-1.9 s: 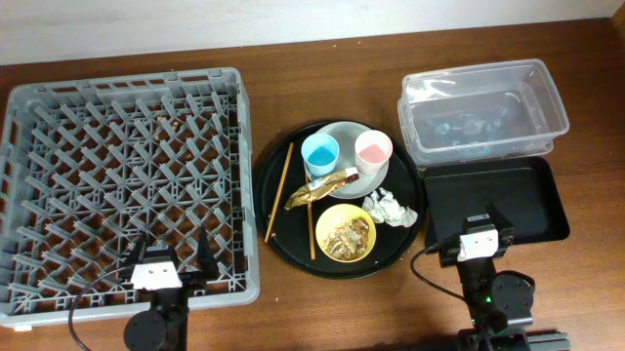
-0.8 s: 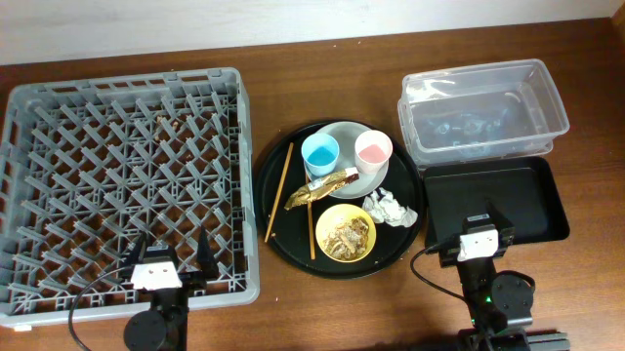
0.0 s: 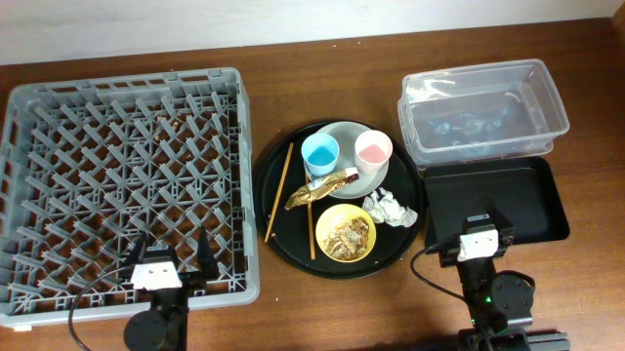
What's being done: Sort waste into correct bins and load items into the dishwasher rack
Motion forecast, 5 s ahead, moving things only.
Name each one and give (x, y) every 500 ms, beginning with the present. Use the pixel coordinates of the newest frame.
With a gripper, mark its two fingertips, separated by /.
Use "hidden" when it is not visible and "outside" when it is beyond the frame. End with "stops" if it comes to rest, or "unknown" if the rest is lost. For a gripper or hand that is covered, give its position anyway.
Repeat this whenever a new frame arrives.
wooden chopstick: (278, 192) (278, 192) (278, 192) (278, 192) (278, 192) (278, 192) (278, 192) (300, 197) stops
robot's left gripper: (147, 233)/(200, 227) (141, 224)/(197, 220) (133, 162)/(198, 169) (239, 146)/(266, 146) (287, 169)/(300, 172) (281, 188)/(292, 191) (280, 186)/(289, 187) (280, 194)/(288, 196) (278, 178)/(293, 179) (281, 179)/(293, 179) (294, 197)/(302, 197)

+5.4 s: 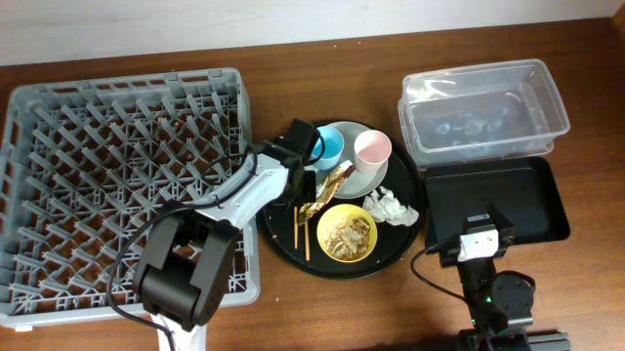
wooden chopstick: (296, 198) (263, 189) (226, 178) (228, 181) (233, 187) stops
wooden chopstick: (306, 210) (306, 210) (306, 210) (306, 210) (306, 210) (306, 210) (306, 210) (306, 210) (305, 208) (263, 187) (234, 179)
robot's left gripper: (295, 199)/(296, 199) (275, 171)/(275, 171) (224, 172)/(224, 172) (226, 179)/(226, 179) (221, 179)/(230, 178) (258, 175)/(264, 175) (291, 194)/(296, 194) (302, 208)/(309, 208) (306, 209)/(308, 209) (270, 163)/(270, 163) (232, 174)/(232, 174)

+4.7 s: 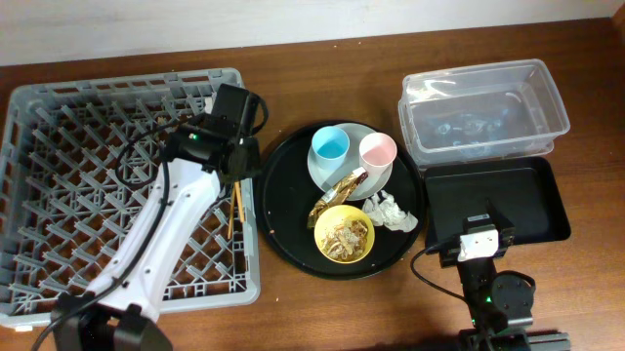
wooden chopstick: (235, 173) (233, 184) stops
crumpled white napkin: (390, 213) (390, 213) (390, 213) (390, 213) (390, 213) (390, 213) (392, 214) hidden (467, 130) stops
robot's left gripper: (234, 163)/(234, 163) (227, 177)/(236, 176) (212, 169)/(232, 166) (199, 170)/(248, 160) stops
robot's right gripper: (431, 210)/(483, 199) (431, 210)/(483, 199) (431, 210)/(483, 199) (426, 209)/(478, 196) (430, 193)/(467, 187) (391, 212)/(415, 207) (383, 219)/(399, 217) (450, 111)/(451, 111) (440, 117)/(479, 123) (315, 239)/(337, 230) (318, 253)/(335, 243)

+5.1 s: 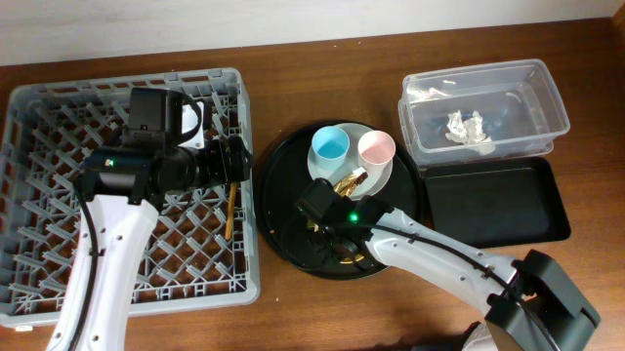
yellow bowl: (344, 234) (345, 237) (349, 237) (388, 217) (503, 180) (500, 185) (494, 172) (494, 170) (473, 150) (413, 187) (343, 240)
food scraps: hidden hidden hidden hidden (509, 191) (505, 210) (498, 209) stops
robot's right gripper: (320, 251)/(336, 241) (322, 257)/(329, 251) (333, 260)/(338, 257) (371, 208)/(371, 208) (496, 159)/(496, 159) (503, 175)/(503, 176) (507, 164)/(507, 164) (511, 160)/(511, 160) (500, 147)/(500, 148) (320, 170)/(320, 170) (313, 242)/(313, 242)

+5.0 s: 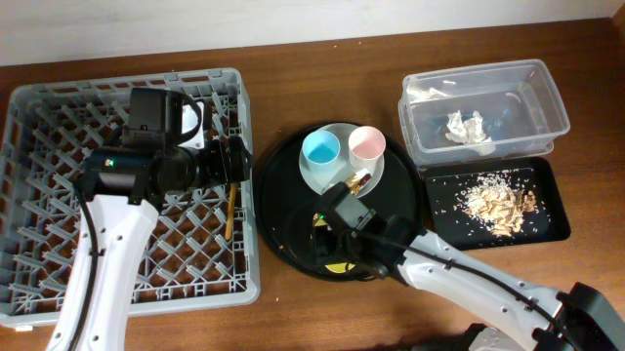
gold foil wrapper: (341, 199) (341, 200) (341, 200) (360, 188) (417, 151) (471, 116) (474, 120) (477, 124) stops
yellow bowl: (339, 244) (334, 245) (334, 245) (334, 243) (334, 236) (334, 230) (334, 230) (334, 230) (334, 230) hidden (330, 221)
robot's left gripper: (200, 171)/(249, 160) (200, 171)/(249, 160) (200, 171)/(249, 160) (200, 171)/(249, 160) (200, 171)/(249, 160) (200, 171)/(249, 160) (200, 171)/(249, 160) (200, 168)/(249, 157) (318, 215)/(345, 230) (356, 246)/(370, 256) (354, 251)/(354, 251)
robot's right gripper: (315, 246)/(315, 246) (310, 248)/(310, 248) (311, 237)/(331, 234) (334, 195)/(354, 201) (346, 177)/(346, 177) (487, 114)/(487, 114) (480, 88)/(520, 118) (526, 138)/(572, 176) (505, 166)/(552, 199) (535, 165)/(589, 201) (507, 160)/(557, 190)

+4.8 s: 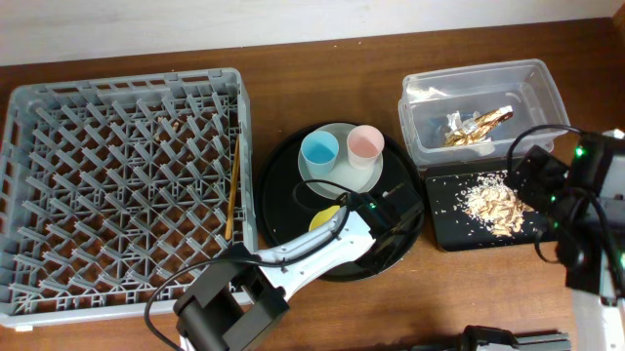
yellow bowl: (338, 233) (308, 198) (233, 141) (208, 117) (187, 101) (183, 112) hidden hidden hidden hidden hidden
robot's left gripper: (359, 252)/(361, 254) (352, 192)/(352, 192) (232, 131)/(232, 131) (202, 80)/(202, 80) (168, 97)/(164, 89) (143, 102)/(155, 87) (224, 164)/(256, 164) (224, 158)/(256, 158) (226, 166)/(257, 165) stops
robot's right gripper: (526, 160)/(579, 195) (484, 176)/(531, 199) (471, 195)/(515, 212) (471, 195)/(515, 212) (471, 195)/(516, 212) (471, 195)/(516, 212) (456, 192)/(499, 209) (400, 153)/(426, 151) (358, 163)/(378, 153) (354, 165)/(366, 159) (361, 163)/(362, 162)

